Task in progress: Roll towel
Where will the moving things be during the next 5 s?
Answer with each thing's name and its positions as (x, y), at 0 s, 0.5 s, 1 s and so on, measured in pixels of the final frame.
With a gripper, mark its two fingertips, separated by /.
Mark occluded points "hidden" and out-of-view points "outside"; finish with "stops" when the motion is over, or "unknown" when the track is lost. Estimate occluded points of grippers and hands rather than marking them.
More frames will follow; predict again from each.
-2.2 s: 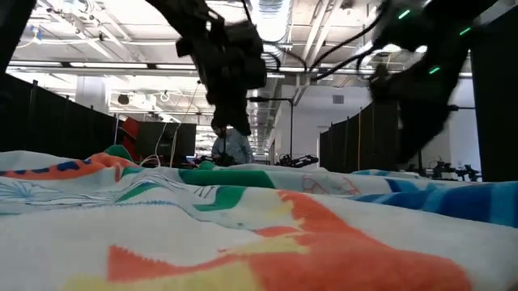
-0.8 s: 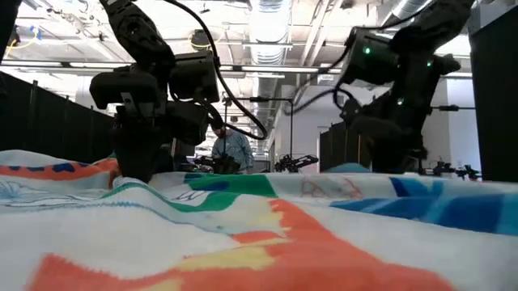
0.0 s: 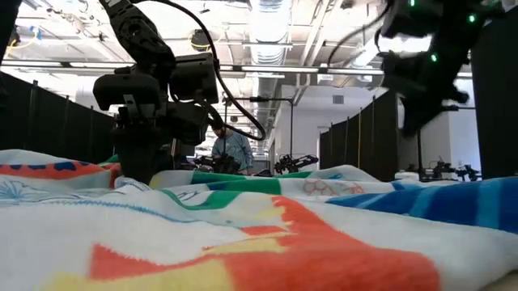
colorful patterned towel: (257, 217) (258, 215) (258, 213) (257, 213) (257, 213) (252, 206) (251, 205) (248, 206) (249, 212) (259, 221) (258, 220)
left gripper: (134, 185)/(146, 186) (134, 186)/(146, 186) (134, 187)/(146, 188) (136, 189)/(146, 190) (136, 189)/(146, 190) (130, 186)/(143, 187) (128, 185)/(141, 186) (114, 186)/(127, 187) (119, 174)/(134, 175) (178, 151)/(194, 152) (215, 176)/(226, 178)
right gripper: (402, 136)/(409, 138) (398, 175)/(408, 177) (394, 158)/(404, 159) (393, 124)/(398, 126) (461, 174)/(472, 175) (424, 173)/(438, 175) (415, 163)/(429, 164) (419, 153)/(430, 155) (417, 147)/(425, 150) outside (474, 176)/(488, 178)

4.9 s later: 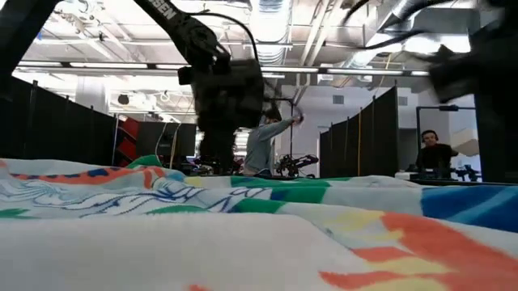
left gripper: (213, 175)/(225, 176) (223, 180)/(231, 183) (138, 132)/(145, 134) (79, 164)/(88, 167) (110, 127)/(117, 130) (40, 157)/(42, 161) outside outside (122, 108)/(131, 111) (110, 125)/(118, 128) (65, 146)/(75, 149)
right gripper: (498, 175)/(512, 177) (380, 181)/(392, 182) (404, 179)/(416, 180) (430, 184)/(443, 185) (430, 129)/(438, 132) outside outside (426, 114)/(433, 115) (375, 146)/(382, 147) (375, 184)/(382, 185) (377, 183)/(385, 184)

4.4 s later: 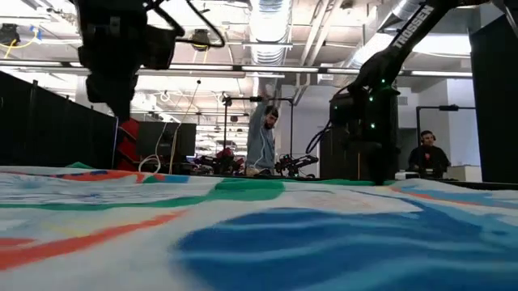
left gripper: (119, 121)/(126, 124) (74, 142)/(83, 145) (28, 163)/(40, 166) (4, 175)/(6, 177) (0, 99)/(0, 108) outside outside outside outside outside outside
right gripper: (375, 184)/(382, 185) (376, 184)/(384, 184) (378, 183)/(386, 183) (376, 183)/(386, 183) (381, 165)/(389, 166) (381, 156)/(389, 158) (388, 152)/(396, 155) (405, 150)/(414, 154) (423, 149)/(433, 153) (418, 149)/(428, 153) (416, 146)/(426, 150)

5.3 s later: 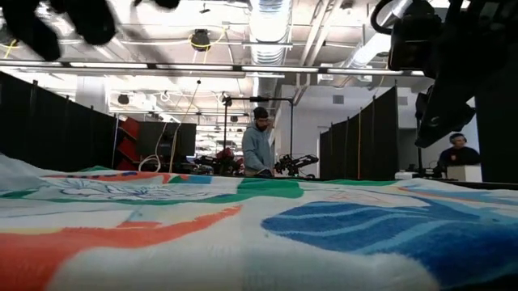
left gripper: outside outside outside outside outside outside outside outside outside (93, 129)/(118, 128) (36, 154)/(58, 157)
right gripper: (414, 144)/(424, 149) (242, 153)/(247, 160) (69, 162)/(71, 172) (0, 177)/(5, 186) (0, 192)/(11, 200) (0, 192)/(6, 201) (0, 192)/(1, 202) outside outside outside outside

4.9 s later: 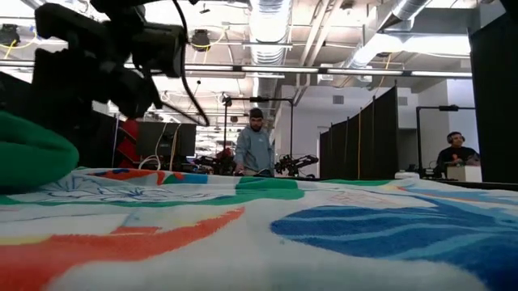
right gripper: outside outside (29, 16)/(65, 38) (28, 13)/(64, 37) (25, 7)/(62, 34) (26, 9)/(64, 36) (35, 21)/(72, 43) (40, 24)/(77, 45) (40, 24)/(76, 44) (23, 50)/(45, 70) (0, 114)/(0, 131)

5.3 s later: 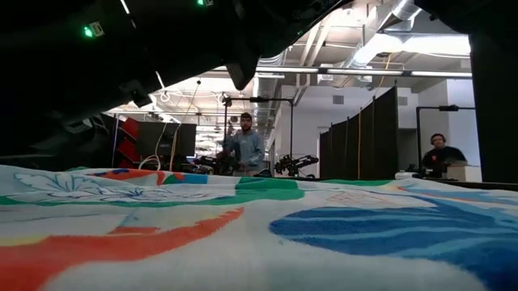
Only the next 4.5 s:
colorful patterned towel: (256, 223) (256, 223) (256, 223) (256, 223) (258, 224) (260, 225) (259, 225) (258, 225) (247, 215) (247, 217)
right gripper: (0, 145)/(0, 160) (0, 140)/(0, 154) (0, 166)/(1, 175) (0, 159)/(7, 167) (18, 177)/(27, 181) (35, 178)/(45, 180) (68, 180)/(78, 182) (81, 102)/(96, 109) (83, 70)/(102, 82) (97, 61)/(111, 76)

